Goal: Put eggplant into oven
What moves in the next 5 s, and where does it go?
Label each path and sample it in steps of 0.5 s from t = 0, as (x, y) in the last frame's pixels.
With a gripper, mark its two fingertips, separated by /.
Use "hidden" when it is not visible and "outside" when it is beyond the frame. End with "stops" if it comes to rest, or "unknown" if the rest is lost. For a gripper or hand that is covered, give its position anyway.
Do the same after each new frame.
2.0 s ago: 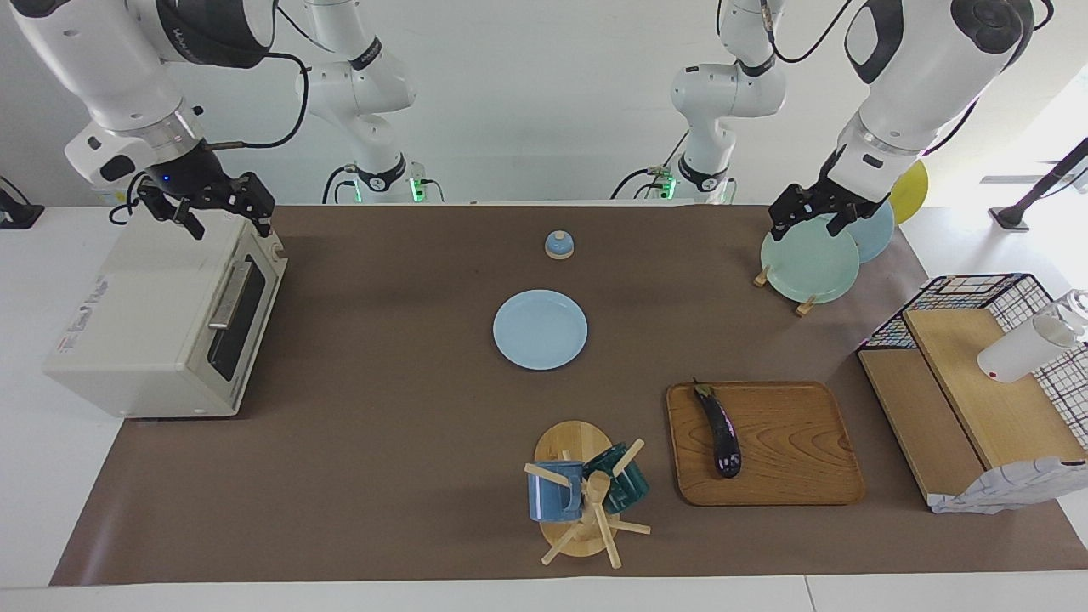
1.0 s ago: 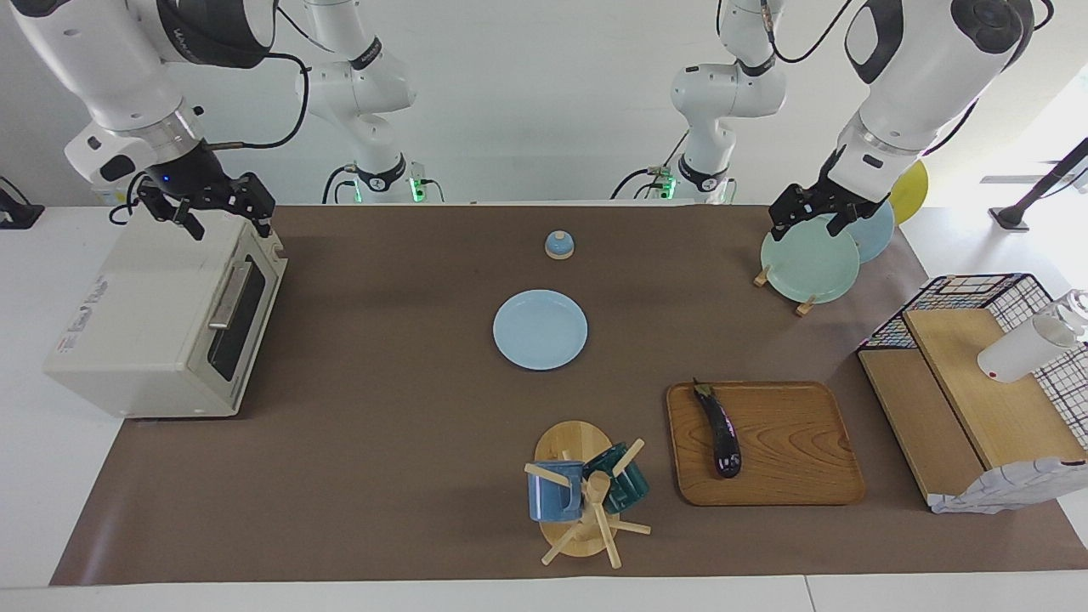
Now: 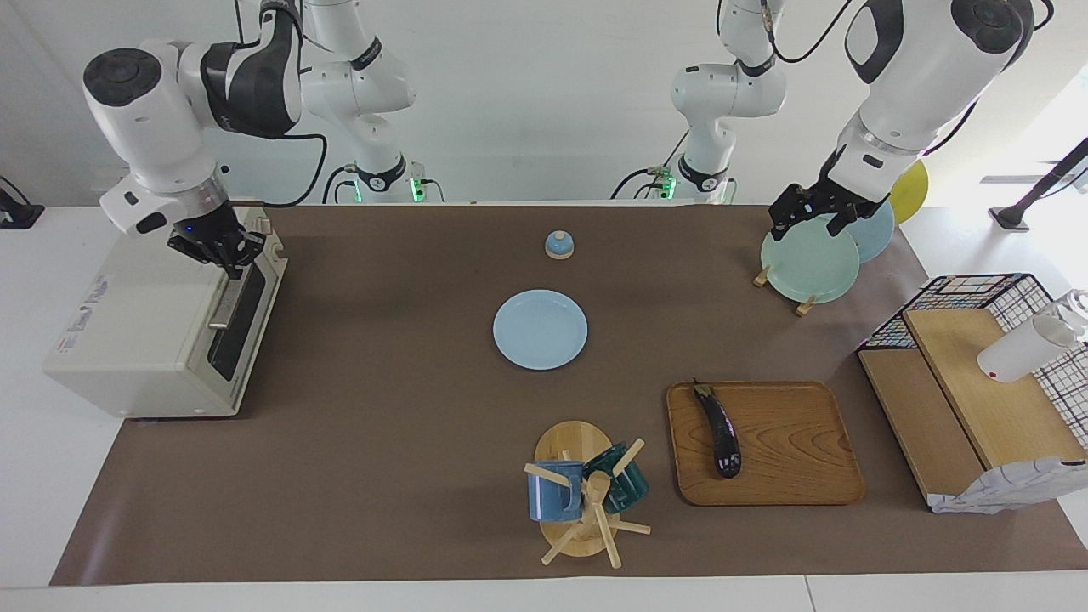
oven door with glass window: (240, 318) (240, 318) (240, 318) (242, 318) (256, 321) (276, 326) (286, 333) (293, 337) stops
robot's right gripper: (235, 275)/(236, 275) (230, 289)/(231, 289) (229, 291)/(230, 291) (234, 293)/(235, 293) (280, 304)/(280, 304) (314, 320)/(315, 320) (332, 335)/(332, 335) (339, 342)/(340, 342) (342, 344)/(342, 344) (346, 348)/(347, 348) (379, 352)/(380, 352)

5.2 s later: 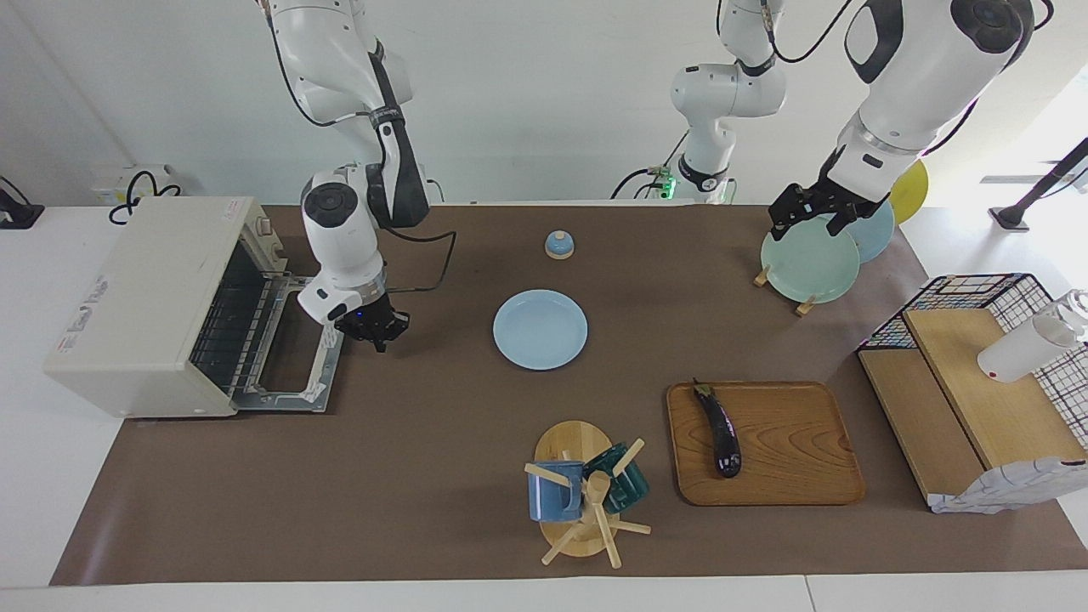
dark purple eggplant: (721, 432) (721, 432) (721, 432) (721, 432) (721, 432) (722, 431) (721, 407) (679, 343) (567, 307) (542, 317) (540, 326)
robot's left gripper: (779, 236)/(831, 231) (777, 249)/(830, 244) (743, 356)/(791, 351) (700, 417)/(747, 415) (700, 433)/(748, 434) (701, 434)/(738, 435) (717, 427)/(735, 428) (672, 342)/(690, 341) (545, 308)/(562, 309) (531, 327)/(548, 328) (527, 328)/(559, 330)
robot's right gripper: (380, 349)/(381, 349) (330, 293)/(330, 293) (282, 261)/(310, 264) (262, 254)/(317, 262) (262, 254)/(317, 261) (265, 256)/(321, 259) stops

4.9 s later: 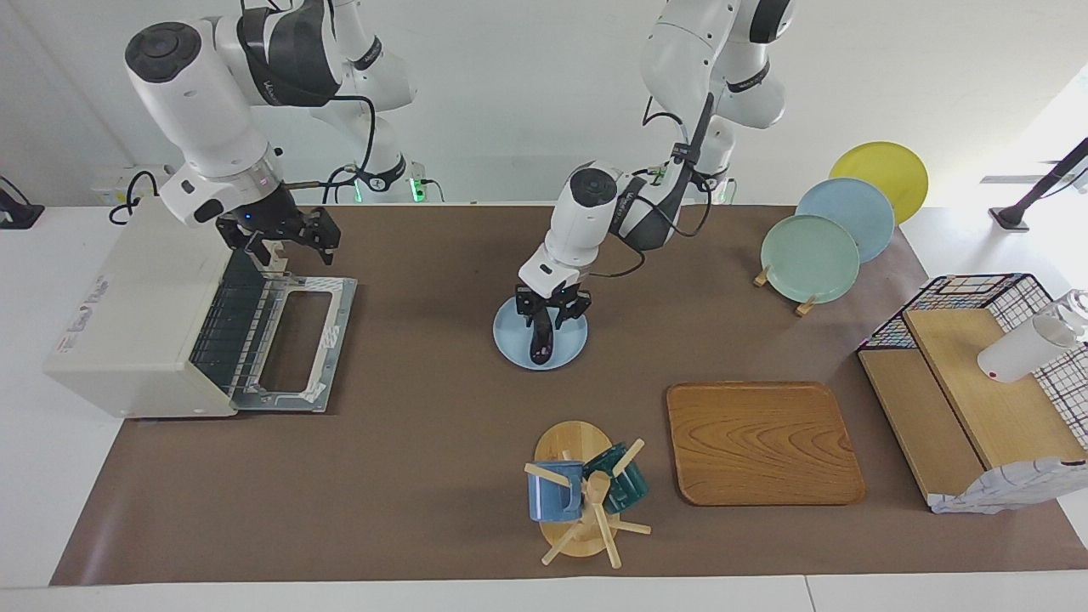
dark purple eggplant: (541, 325) (539, 330) (539, 330) (539, 330) (539, 330) (539, 330) (538, 330) (518, 330) (450, 328) (327, 303) (252, 304)
light blue plate: (541, 330) (541, 330) (541, 330) (541, 330) (541, 330) (541, 330) (540, 330) (520, 330) (457, 328) (338, 302) (264, 302)
robot's left gripper: (529, 329)/(554, 330) (578, 323)/(623, 321) (734, 279)/(785, 276) (755, 233)/(807, 231) (766, 222)/(819, 220) stops
robot's right gripper: (269, 262)/(326, 261) (266, 247)/(324, 246) (372, 246)/(430, 242) (544, 300)/(592, 298) (571, 325)/(606, 323) (567, 330)/(593, 329) (569, 331)/(591, 329) (577, 327)/(579, 327) (519, 326)/(521, 326) (377, 295)/(378, 295) (309, 293)/(311, 293)

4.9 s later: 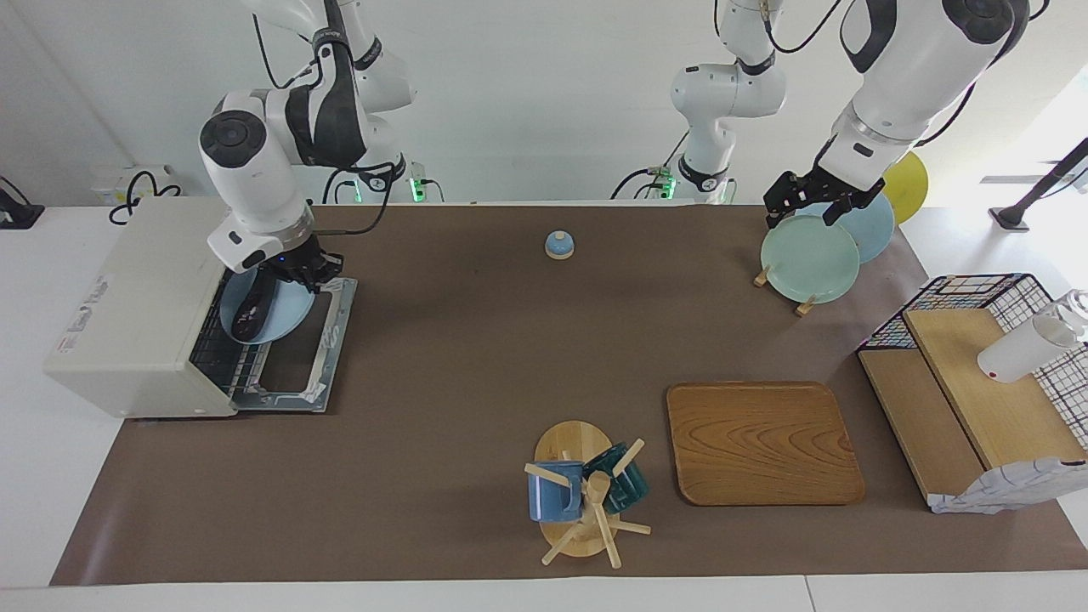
oven door with glass window: (297, 342) (297, 342) (297, 342) (297, 342) (297, 342) (297, 342) (297, 342) (297, 342) (297, 342) (280, 330) (257, 321)
dark purple eggplant: (257, 301) (230, 318) (221, 321) (222, 321) (243, 318) (256, 314) (257, 313) (257, 313) (257, 313) (238, 312) (221, 312)
light blue plate: (269, 299) (242, 318) (235, 321) (237, 321) (241, 321) (243, 320) (243, 320) (243, 320) (243, 320) (228, 317) (211, 316)
robot's right gripper: (314, 290)/(315, 290) (286, 306)/(287, 306) (282, 310)/(283, 310) (284, 312)/(287, 312) (276, 312)/(295, 309) (322, 314)/(325, 314) (355, 343)/(356, 343) (355, 348)/(356, 348) (347, 347)/(347, 347) (328, 328)/(329, 328) (260, 292)/(261, 292)

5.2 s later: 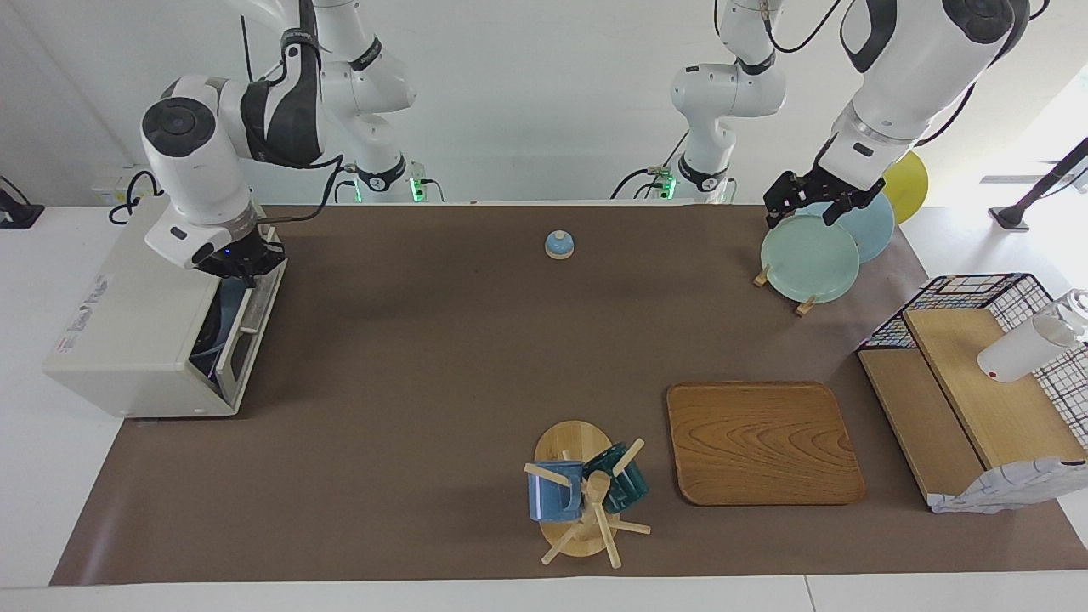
robot's right gripper: (250, 284)/(251, 284) (260, 258)/(261, 258) (312, 315)/(313, 315) (292, 309)/(292, 309) (267, 301)/(267, 301) (257, 281)/(258, 281) (237, 259)/(276, 256) (221, 251)/(281, 247) (217, 255)/(277, 251) (205, 251)/(267, 248) (194, 248)/(256, 247)

